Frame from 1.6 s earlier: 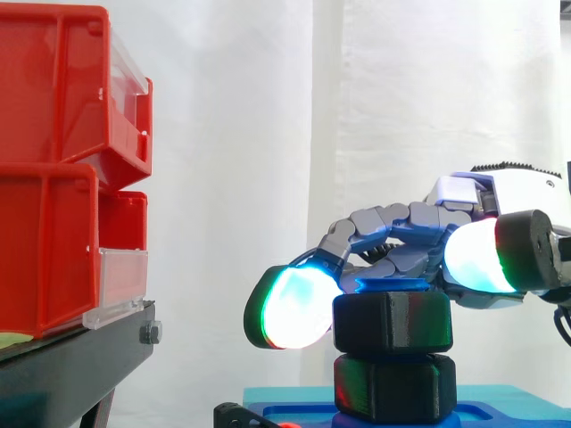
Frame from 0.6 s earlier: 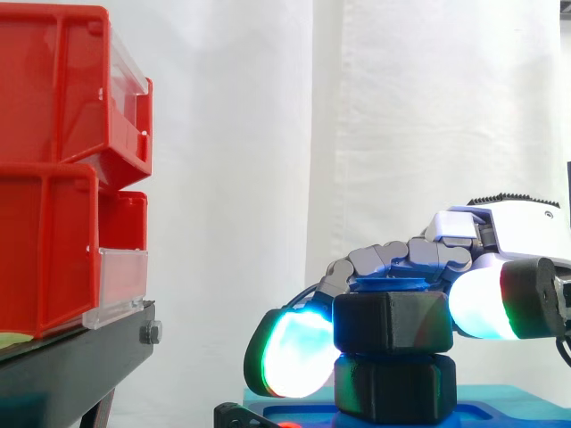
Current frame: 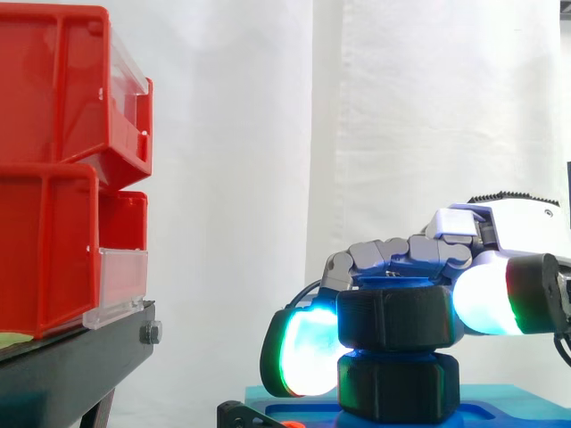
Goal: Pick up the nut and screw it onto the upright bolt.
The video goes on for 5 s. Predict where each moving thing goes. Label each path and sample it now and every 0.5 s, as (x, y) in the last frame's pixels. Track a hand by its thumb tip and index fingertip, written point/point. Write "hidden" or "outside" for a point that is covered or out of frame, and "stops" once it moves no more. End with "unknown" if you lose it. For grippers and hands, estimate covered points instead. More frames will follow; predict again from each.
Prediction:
five-fingered robot hand: (457, 300)/(314, 380) (453, 287)/(327, 375) (449, 274)/(340, 371) (447, 261)/(351, 366) (454, 248)/(354, 357) (461, 234)/(358, 348) (460, 218)/(340, 329) (447, 199)/(288, 293) (442, 204)/(263, 293) (451, 247)/(279, 349) (453, 264)/(298, 370)

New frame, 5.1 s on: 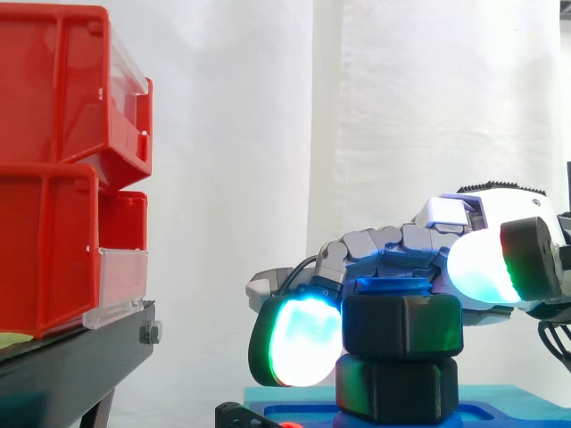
five-fingered robot hand: (453, 266)/(302, 373) (447, 248)/(319, 366) (443, 226)/(334, 359) (445, 221)/(359, 350) (448, 211)/(382, 335) (449, 170)/(371, 283) (444, 138)/(305, 240) (451, 175)/(286, 264) (455, 186)/(280, 279) (453, 208)/(272, 302) (452, 223)/(277, 320)

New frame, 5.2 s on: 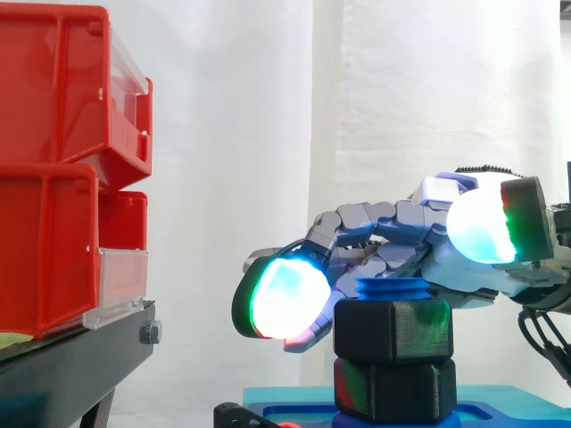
five-fingered robot hand: (453, 226)/(282, 326) (455, 241)/(294, 344) (453, 242)/(315, 348) (453, 246)/(336, 350) (457, 251)/(368, 346) (464, 202)/(375, 299) (443, 139)/(310, 229) (430, 147)/(278, 236) (436, 191)/(293, 294) (439, 221)/(309, 338) (440, 193)/(331, 307)

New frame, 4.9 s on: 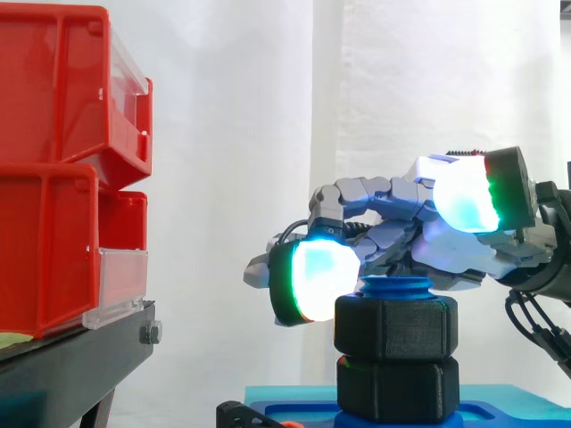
five-fingered robot hand: (440, 194)/(327, 309) (442, 190)/(350, 300) (443, 207)/(368, 323) (446, 221)/(383, 342) (448, 200)/(367, 310) (436, 126)/(283, 204) (440, 175)/(283, 258) (445, 203)/(289, 289) (447, 213)/(306, 314) (450, 223)/(324, 338) (449, 227)/(347, 346)

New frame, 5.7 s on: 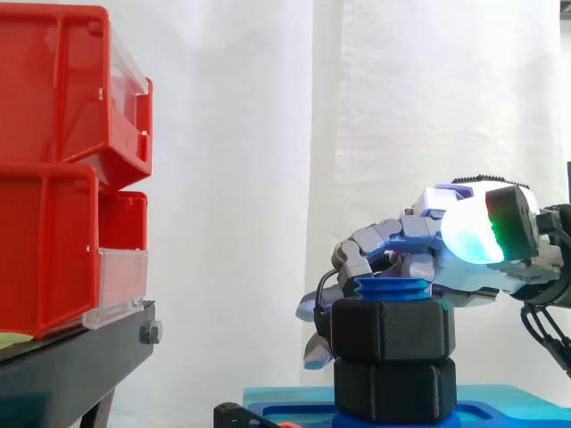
five-fingered robot hand: (447, 230)/(382, 351) (448, 242)/(383, 360) (456, 255)/(382, 371) (458, 240)/(348, 357) (461, 181)/(310, 286) (465, 186)/(288, 287) (477, 224)/(298, 316) (473, 239)/(298, 327) (468, 254)/(298, 338) (465, 269)/(308, 354) (461, 283)/(325, 374)

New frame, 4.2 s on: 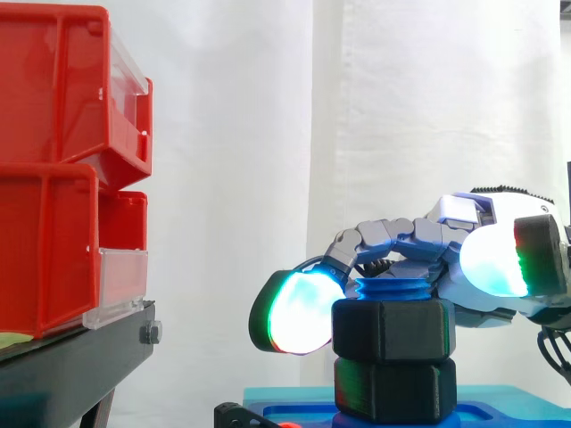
five-fingered robot hand: (467, 260)/(298, 342) (463, 274)/(315, 362) (461, 282)/(327, 374) (460, 279)/(333, 374) (459, 277)/(339, 374) (458, 274)/(342, 373) (457, 272)/(344, 372) (455, 252)/(357, 355) (464, 185)/(398, 292) (470, 114)/(384, 220) (454, 92)/(368, 210)

